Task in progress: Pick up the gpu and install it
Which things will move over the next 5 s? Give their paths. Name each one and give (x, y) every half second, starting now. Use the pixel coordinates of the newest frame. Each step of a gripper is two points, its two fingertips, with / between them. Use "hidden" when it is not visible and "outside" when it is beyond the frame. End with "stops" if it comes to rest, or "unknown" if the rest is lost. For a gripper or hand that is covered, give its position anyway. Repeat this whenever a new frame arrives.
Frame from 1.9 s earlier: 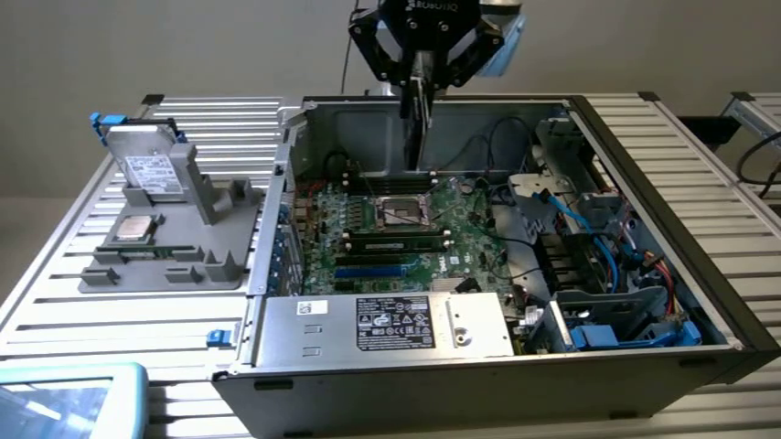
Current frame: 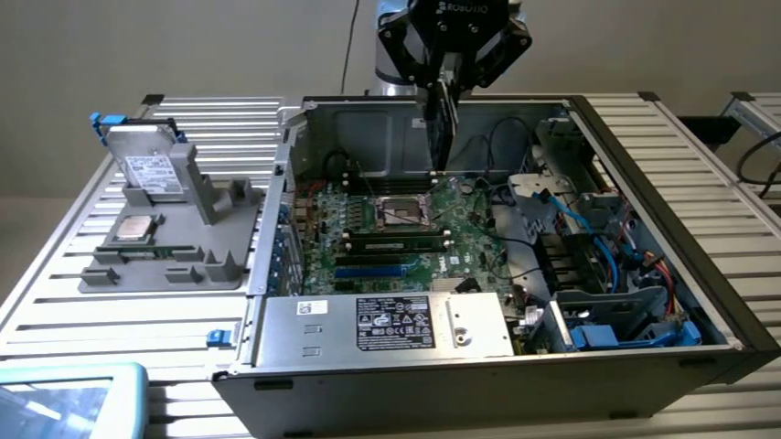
graphics card: (439, 113) (438, 113) (437, 113) (436, 112) (435, 112) (433, 112) (431, 111) (429, 111) (426, 111) stops
gripper: (445, 113)/(428, 112) (445, 113)/(427, 112) (443, 111)/(426, 111) (441, 109)/(424, 110) (440, 109)/(423, 110) (438, 109)/(421, 111) (435, 109)/(420, 112) (433, 110)/(419, 113) stops

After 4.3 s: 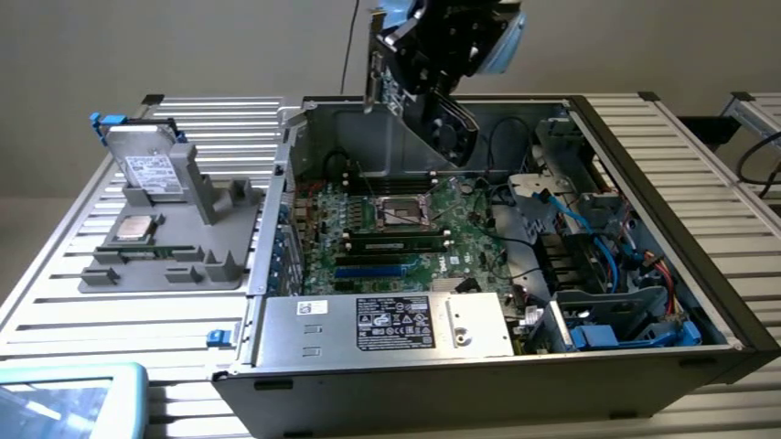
graphics card: (425, 111) (422, 111) (419, 111) (417, 112) (415, 112) (413, 114) (412, 115) (411, 116) (412, 119) stops
gripper: (430, 110)/(417, 115) (429, 111)/(416, 117) (427, 112)/(416, 118) (425, 113)/(416, 120) (424, 114)/(416, 121) (423, 115)/(416, 123) (422, 116)/(416, 125) (421, 117)/(417, 126) (420, 118)/(418, 128) (421, 121)/(420, 130) (424, 123)/(425, 133)

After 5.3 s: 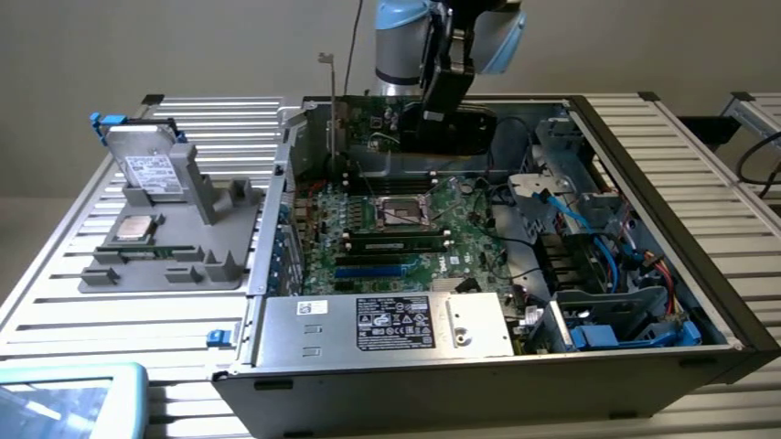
graphics card: (412, 127) (412, 131) (412, 135) (412, 138) (411, 142) (410, 148) (409, 154) (400, 161) (394, 166) (391, 171) (389, 177)
gripper: (424, 124)/(425, 134) (424, 125)/(425, 135) (426, 127)/(427, 137) (422, 132)/(423, 142) (421, 139)/(422, 149) (421, 146)/(422, 156) (419, 151)/(420, 161) (410, 157)/(411, 167) (402, 163)/(403, 173) (402, 170)/(403, 180) (401, 174)/(401, 184)

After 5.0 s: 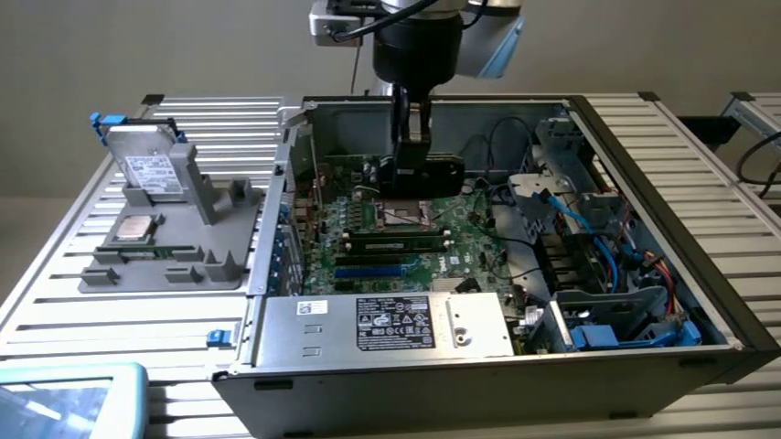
graphics card: (389, 177) (385, 182) (381, 187) (379, 194) (377, 202) (376, 210) (374, 218) (373, 224) (373, 230) (372, 235) (371, 238)
gripper: (401, 174)/(401, 184) (398, 179)/(399, 189) (391, 185)/(392, 195) (388, 189)/(388, 199) (386, 194)/(387, 204) (386, 202)/(387, 213) (386, 216)/(387, 227) (386, 222)/(387, 233) (386, 227)/(386, 238) (385, 232)/(385, 243) (384, 236)/(384, 247)

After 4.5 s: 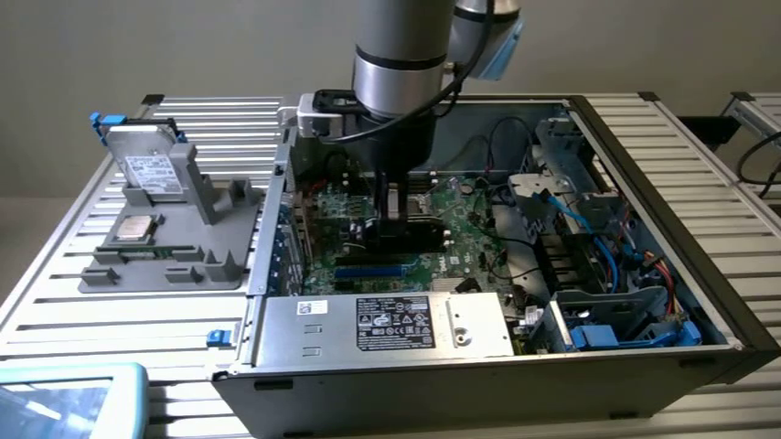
graphics card: (372, 235) (371, 238) (370, 240) (369, 242) (369, 244) (367, 246) stops
gripper: (385, 232)/(385, 243) (384, 236)/(384, 247) (381, 238)/(381, 249) (380, 240)/(381, 251) (379, 241)/(380, 252) (378, 242)/(378, 253) stops

